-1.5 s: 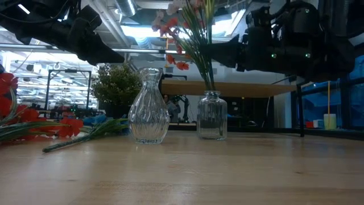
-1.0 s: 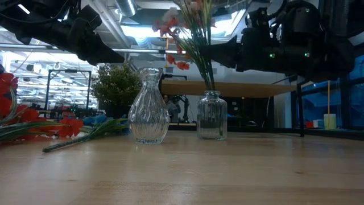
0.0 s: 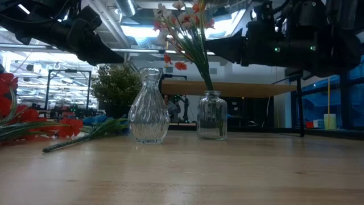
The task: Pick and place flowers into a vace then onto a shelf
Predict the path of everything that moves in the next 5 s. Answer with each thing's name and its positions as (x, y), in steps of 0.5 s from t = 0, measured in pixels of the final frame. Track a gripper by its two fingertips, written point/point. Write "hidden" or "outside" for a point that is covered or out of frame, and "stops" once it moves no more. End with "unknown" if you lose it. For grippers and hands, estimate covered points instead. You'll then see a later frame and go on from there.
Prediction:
pear-shaped glass vase: (149, 108) (149, 108) (149, 108) (149, 108) (149, 108) (149, 108) (149, 108) (149, 108) (149, 108) (149, 108) (160, 109)
robot's left gripper: (124, 61)/(124, 61) (124, 61)/(124, 61) (124, 61)/(124, 61) (125, 61)/(124, 60) (125, 63)/(124, 60) (122, 56)/(124, 52) (122, 45)/(128, 43) (107, 64)/(120, 61) (94, 93)/(114, 94) (91, 115)/(115, 116) (80, 123)/(105, 127)
robot's right gripper: (204, 47)/(205, 49) (212, 35)/(213, 37) (232, 23)/(232, 25) (238, 36)/(238, 36) (236, 41)/(236, 41) (236, 40)/(236, 41) (238, 44)/(238, 44) (240, 51)/(240, 51) (241, 54)/(241, 54) stops

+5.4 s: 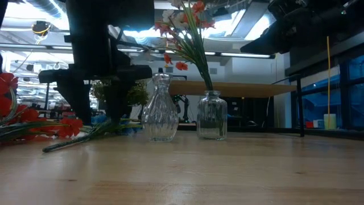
blue flower bunch: (100, 130) (100, 130) (101, 130) (102, 130) (103, 124) (101, 109) (100, 92) (102, 73) (103, 58) (110, 21) (118, 6)
robot's left gripper: (91, 124)/(116, 126) (86, 133)/(111, 136) (91, 133)/(112, 135) (92, 137)/(108, 139) (94, 138)/(102, 139) (96, 137)/(97, 137) (98, 90)/(99, 90) (101, 78)/(103, 78) (101, 67)/(103, 66) (112, 30)/(113, 30) (120, 2)/(121, 1)

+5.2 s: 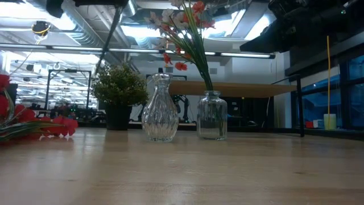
blue flower bunch: (121, 3) (144, 4) (167, 5) (179, 6) (177, 7) (175, 8) (172, 8) (169, 7) (166, 8) (168, 15) (169, 21)
robot's left gripper: (127, 2)/(128, 1) outside outside outside outside outside outside outside outside (176, 2)/(176, 1) (177, 14)/(178, 13)

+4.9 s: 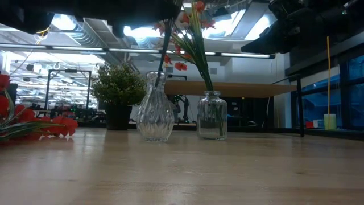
blue flower bunch: (169, 20) (169, 26) (165, 31) (162, 36) (162, 37) (160, 38) (163, 40) stops
robot's left gripper: (177, 12)/(177, 11) (177, 21)/(178, 20) (171, 27)/(176, 24) (161, 26)/(169, 20) (149, 31)/(160, 23) (126, 21)/(137, 11) outside outside outside outside (81, 81)/(95, 21)

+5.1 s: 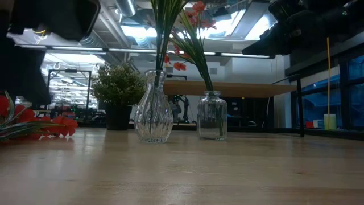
red flower bunch: (20, 121) (20, 121) (20, 121) (20, 121) (20, 121) (20, 121) (20, 121) (21, 121) (24, 122) (31, 124) (35, 125)
robot's left gripper: (52, 102)/(73, 44) outside/(36, 16) outside outside/(36, 91) outside/(35, 100) outside/(12, 103) outside/(24, 108) outside/(28, 149) outside/(26, 142) (6, 129)/(36, 138) outside/(15, 140)

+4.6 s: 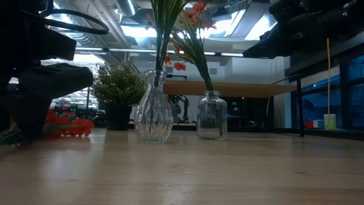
red flower bunch: (33, 125) (35, 125) (37, 125) (39, 124) (41, 122) (41, 116) (57, 73) (76, 38) (85, 15) (80, 1) hidden
robot's left gripper: (6, 129)/(34, 138) outside/(8, 143) outside/(8, 149) outside/(11, 145) outside/(3, 143) outside (22, 76)/(26, 76) (62, 52)/(64, 52) (99, 6)/(101, 5) outside outside
robot's right gripper: (244, 58)/(244, 58) (244, 58)/(244, 58) (244, 58)/(244, 58) (244, 58)/(244, 58) (244, 58)/(244, 58) (244, 58)/(244, 58) (244, 58)/(244, 58) (244, 58)/(244, 58) (241, 49)/(241, 49) (240, 44)/(240, 44) (238, 36)/(238, 36)

